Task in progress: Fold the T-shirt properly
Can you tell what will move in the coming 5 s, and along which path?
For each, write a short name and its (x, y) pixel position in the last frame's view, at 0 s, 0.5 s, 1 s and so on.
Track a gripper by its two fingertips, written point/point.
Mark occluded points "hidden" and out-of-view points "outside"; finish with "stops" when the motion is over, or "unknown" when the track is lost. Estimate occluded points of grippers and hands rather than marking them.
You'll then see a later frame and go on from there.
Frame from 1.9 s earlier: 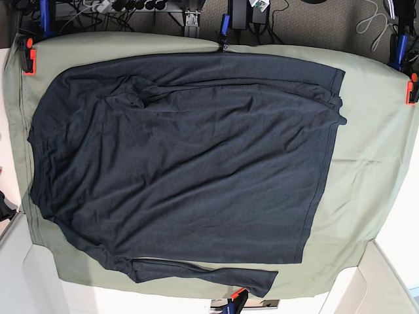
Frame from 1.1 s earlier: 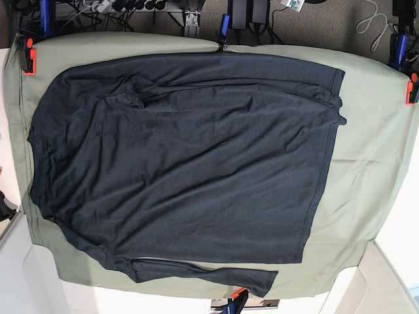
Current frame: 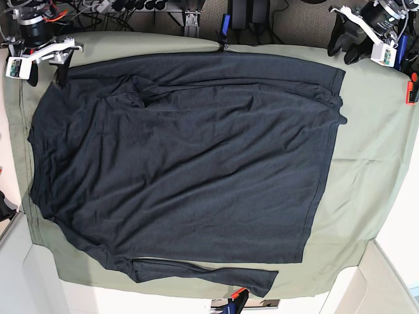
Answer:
dark long-sleeved T-shirt: (181, 162) (181, 162) (181, 162) (181, 162) (181, 162) (181, 162) (181, 176) (182, 187) stops
robot's left gripper: (340, 62)/(322, 54) (349, 88)/(327, 80) (339, 87)/(320, 84) (331, 84)/(313, 77) (323, 79)/(319, 77) (329, 73)/(328, 73) (354, 110)/(352, 109) (337, 151)/(336, 150) (338, 145)/(321, 140) (342, 109)/(322, 100) (323, 103)/(302, 90)
robot's right gripper: (53, 84)/(30, 82) (45, 94)/(24, 89) (45, 96)/(24, 91) (43, 93)/(23, 87) (52, 101)/(33, 95) (34, 93)/(34, 93) (18, 117)/(18, 116) (29, 148)/(29, 148) (45, 160)/(33, 153) (42, 145)/(29, 138) (44, 137)/(31, 130)

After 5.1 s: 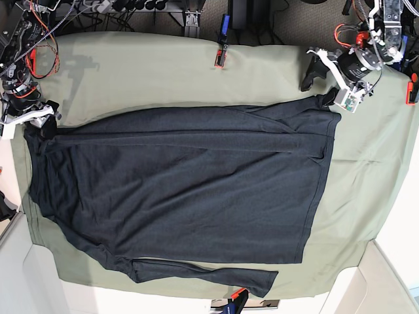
dark long-sleeved T-shirt: (182, 188) (182, 188) (180, 189) (178, 190) (179, 198) (182, 202) stops
robot's left gripper: (317, 105)/(295, 91) (324, 116)/(308, 107) (322, 119)/(321, 118) (334, 128)/(333, 128) (344, 168)/(343, 167) (325, 178)/(323, 177) (348, 173)/(333, 167) (317, 135)/(301, 127) (335, 135)/(316, 136) (330, 146)/(313, 150) (320, 154)/(304, 155)
robot's right gripper: (44, 137)/(31, 130) (41, 138)/(27, 131) (35, 141)/(22, 132) (25, 137)/(25, 137) (14, 157)/(14, 156) (23, 164)/(22, 164) (25, 173)/(15, 165) (38, 154)/(27, 145) (43, 156)/(33, 147) (43, 158)/(33, 148) (51, 173)/(42, 163)

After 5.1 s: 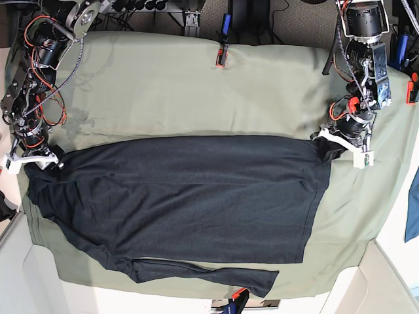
dark long-sleeved T-shirt: (181, 204) (182, 201) (195, 171) (192, 146) stops
robot's left gripper: (317, 154)/(310, 154) (330, 146)/(328, 146) (371, 123)/(369, 122) (367, 100)/(365, 100) (373, 103)/(359, 97) (399, 119)/(384, 115) (377, 152)/(362, 146) (356, 187)/(339, 183) (340, 199)/(323, 198) (322, 204)/(305, 203) (327, 218)/(326, 218)
robot's right gripper: (50, 171)/(43, 164) (46, 161)/(45, 160) (42, 113)/(41, 112) (41, 83)/(39, 83) (45, 86)/(31, 83) (12, 106)/outside (31, 179)/(17, 174) (57, 170)/(44, 165) (58, 157)/(46, 152) (58, 156)/(46, 151) (50, 156)/(49, 156)

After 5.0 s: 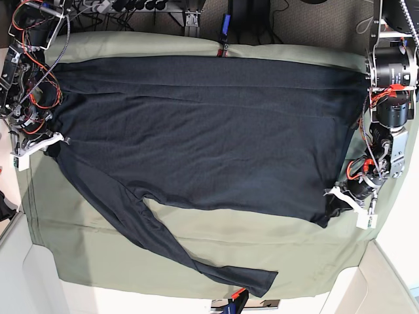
dark long-sleeved T-shirt: (192, 144) (191, 140) (189, 129) (183, 117) (183, 116) (183, 116) (183, 116) (183, 116) (185, 114) (190, 111) (194, 109)
robot's left gripper: (325, 217)/(324, 217) (336, 208)/(335, 208) (344, 172)/(342, 171) (345, 130)/(344, 129) (347, 130)/(336, 122) (344, 119)/(333, 111) (338, 125)/(327, 116) (339, 126)/(325, 116) (365, 143)/(350, 135) (363, 146)/(349, 138) (357, 159)/(342, 149)
robot's right gripper: (51, 155)/(50, 154) (45, 159)/(44, 159) (24, 128)/(23, 128) (27, 108)/(26, 108) (36, 109)/(22, 105) (32, 163)/(18, 157) (119, 211)/(99, 213) (130, 188)/(111, 189) (129, 189)/(129, 189) (152, 145)/(152, 145) (166, 108)/(147, 118)

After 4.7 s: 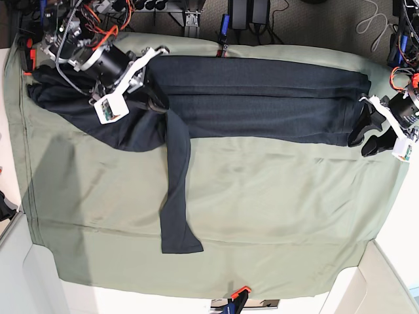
dark long-sleeved T-shirt: (194, 109) (194, 109) (194, 109) (194, 109) (195, 108) (198, 106) (202, 103) stops
robot's left gripper: (359, 154)/(344, 144) (354, 170)/(336, 157) (236, 190)/(218, 175) (181, 189)/(162, 178) (183, 188)/(180, 187) (236, 174)/(234, 172) (270, 118)/(268, 116) (273, 141)/(252, 119) (274, 159)/(253, 141) (273, 170)/(252, 161) (260, 162)/(243, 153)
robot's right gripper: (157, 115)/(157, 115) (149, 131)/(125, 140) (51, 137)/(28, 136) (39, 129)/(17, 125) (39, 129)/(17, 126) (39, 129)/(18, 125) (40, 129)/(19, 126) (39, 129)/(18, 125) (33, 119)/(14, 113) (36, 114)/(18, 107) (36, 115)/(18, 108)

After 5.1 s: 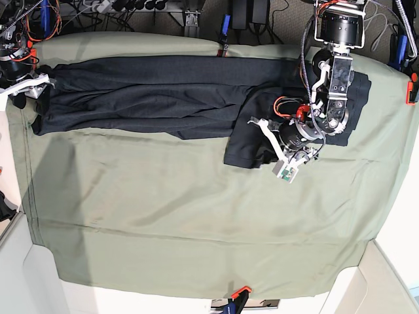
dark long-sleeved T-shirt: (204, 101) (206, 101) (202, 98) (202, 98) (202, 98) (202, 98) (202, 98) (200, 98) (197, 98) (206, 99) (226, 105)
robot's left gripper: (253, 159)/(248, 156) (293, 167)/(292, 166) (334, 123)/(316, 116) (390, 130)/(367, 130) (366, 107)/(354, 110) (357, 110)/(347, 113) (373, 116)/(360, 118) (335, 115)/(323, 116) (319, 111)/(309, 112) (338, 120)/(336, 120) (364, 145)/(361, 145)
robot's right gripper: (36, 115)/(18, 108) (36, 115)/(18, 108) (37, 115)/(19, 109) (38, 116)/(20, 109) (40, 115)/(23, 108) (43, 112)/(25, 107) stops

